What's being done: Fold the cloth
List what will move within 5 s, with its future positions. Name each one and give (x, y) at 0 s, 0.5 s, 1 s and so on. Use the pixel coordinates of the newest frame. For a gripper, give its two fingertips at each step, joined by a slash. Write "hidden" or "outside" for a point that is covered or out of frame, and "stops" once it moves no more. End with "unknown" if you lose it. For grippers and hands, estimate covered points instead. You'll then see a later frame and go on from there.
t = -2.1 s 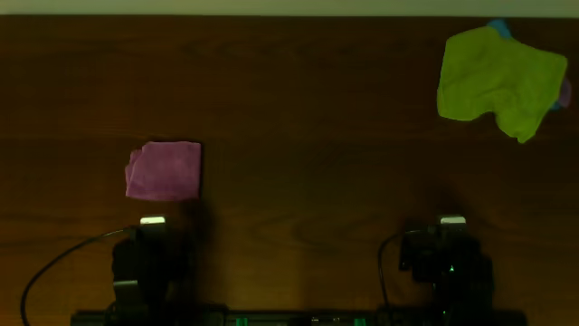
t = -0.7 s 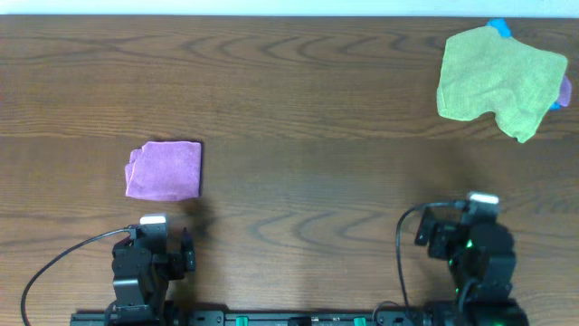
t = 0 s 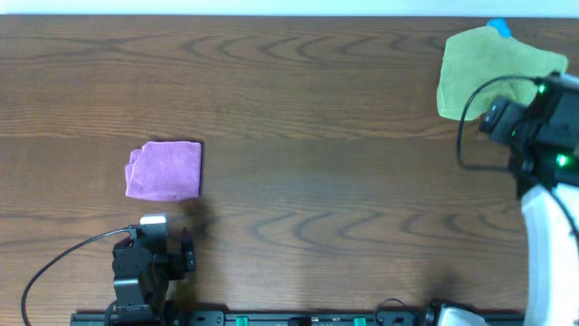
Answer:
green cloth: (500, 80) (500, 80) (500, 80) (500, 80) (500, 80) (500, 80) (501, 80) (492, 83) (470, 90) (428, 98) (382, 114)
robot's right gripper: (502, 105)/(555, 127) (508, 80)/(558, 102) (514, 70)/(561, 94) (488, 78)/(528, 98) (453, 95)/(485, 108) (458, 92)/(484, 102) (460, 93)/(480, 101) (469, 104)/(469, 104) (442, 94)/(442, 94) (371, 110)/(371, 110) (311, 131)/(311, 131)

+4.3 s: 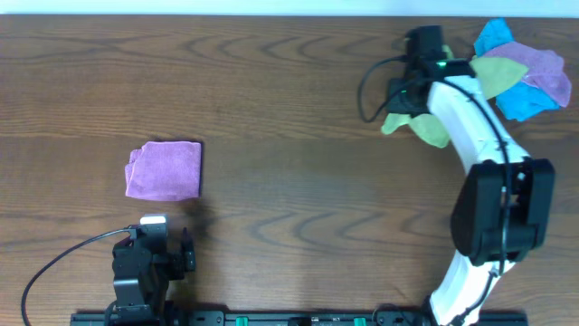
green cloth: (446, 92) (400, 108) (355, 123) (327, 132) (327, 132) (327, 132) (327, 132) (327, 131) (327, 131) (326, 138) (330, 153)
robot's left gripper: (139, 234)/(185, 231) (139, 234)/(185, 231) (139, 234)/(185, 231) (139, 234)/(185, 231) (139, 234)/(185, 231) (139, 234)/(185, 231) (167, 223)/(204, 215) (180, 211)/(207, 198) (210, 175)/(236, 166) (231, 159)/(252, 147) (246, 169)/(272, 158)
robot's right gripper: (402, 103)/(402, 103) (331, 122)/(331, 122) (283, 143)/(290, 140) (274, 156)/(317, 141) (309, 169)/(354, 165) (318, 164)/(348, 170) (313, 168)/(340, 177) (319, 152)/(341, 161) (327, 152)/(334, 155) (327, 163)/(328, 163) (359, 188)/(363, 190)

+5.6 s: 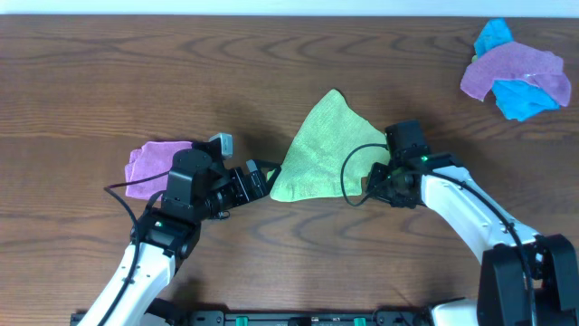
green cloth: (333, 157) (333, 157) (332, 156) (339, 161) (346, 169) (348, 169) (350, 169) (351, 169) (352, 176) (352, 180) (351, 186)
robot's left gripper: (251, 177)/(279, 167) (250, 177)/(278, 166) (250, 177)/(278, 167) (245, 188)/(273, 173) (260, 198)/(287, 178) (276, 205)/(301, 185) (292, 196)/(299, 190) (297, 197)/(297, 197) (281, 205)/(282, 204) (275, 215)/(276, 215) (278, 221)/(279, 221)
robot's right gripper: (371, 189)/(383, 193) (360, 184)/(376, 190) (354, 184)/(359, 186) (368, 195)/(368, 195) (391, 201)/(391, 201) (392, 201)/(392, 201) (392, 202)/(392, 202) (391, 204)/(391, 204) (396, 210)/(396, 210) (402, 232)/(402, 232) (404, 247)/(404, 247)

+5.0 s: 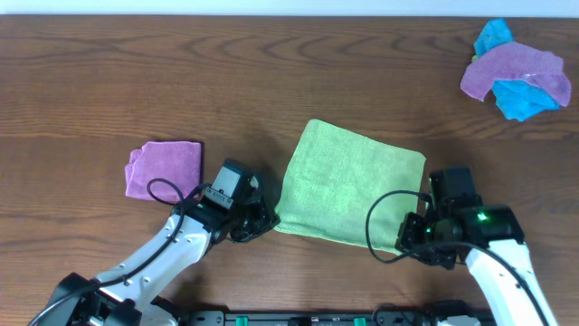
green cloth: (351, 186) (356, 191) (358, 178) (360, 171) (360, 168) (359, 165) (357, 162) stops
robot's left gripper: (278, 221)/(279, 221) (291, 214)/(292, 213) (288, 192)/(289, 191) (303, 149)/(304, 149) (309, 133)/(310, 133) (319, 121)/(320, 121) (316, 121)/(316, 121) (296, 114)/(325, 107) (312, 109)/(314, 109) (318, 128)/(319, 128) (312, 135)/(313, 135)
robot's right gripper: (404, 247)/(404, 247) (413, 249)/(413, 249) (420, 230)/(420, 230) (425, 207)/(425, 207) (427, 190)/(427, 190) (437, 180)/(437, 180) (434, 174)/(434, 175) (426, 170)/(456, 188) (423, 195)/(450, 216) (416, 203)/(440, 227) (403, 205)/(424, 228)

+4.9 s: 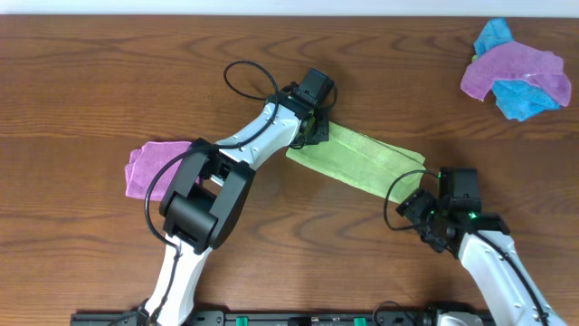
green cloth: (356, 161) (352, 163) (349, 164) (346, 166) (342, 167) (336, 163) (329, 161) (322, 160) (317, 158) (311, 157) (307, 154)
robot's left gripper: (312, 135)/(313, 135) (308, 137)/(309, 136) (303, 142)/(304, 142) (296, 150)/(297, 150) (293, 155)/(294, 155) (296, 157)/(297, 157) (297, 157)/(298, 157) (293, 158)/(294, 158) (290, 148)/(290, 148) (256, 125)/(256, 125) (248, 125)/(249, 125)
robot's right gripper: (403, 205)/(425, 229) (401, 185)/(419, 206) (399, 180)/(408, 190) (400, 186)/(400, 186) (400, 180)/(400, 180) (384, 153)/(384, 153) (355, 156)/(355, 156) (353, 156)/(353, 156) (346, 153)/(346, 153) (328, 151)/(328, 151) (307, 136)/(307, 136)

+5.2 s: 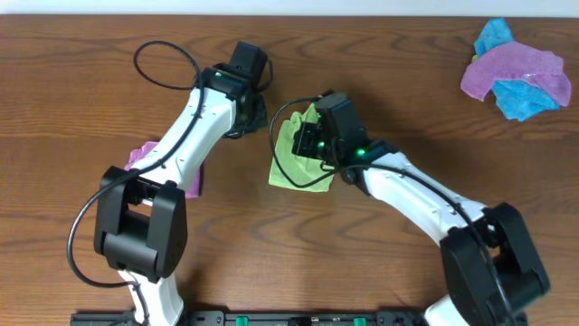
robot's left gripper: (244, 124)/(245, 124) (218, 108)/(219, 108) (218, 110)/(218, 110) (211, 110)/(212, 110) (205, 121)/(206, 121) (205, 138)/(206, 137) (219, 188)/(222, 185) (248, 200)/(260, 179) (260, 196)/(272, 167) (264, 192)/(275, 162) (278, 183)/(290, 153)
robot's right gripper: (295, 137)/(295, 137) (279, 156)/(284, 157) (255, 149)/(293, 150) (345, 141)/(390, 140) (384, 217)/(428, 217) (418, 221)/(464, 233) (425, 220)/(471, 234) stops

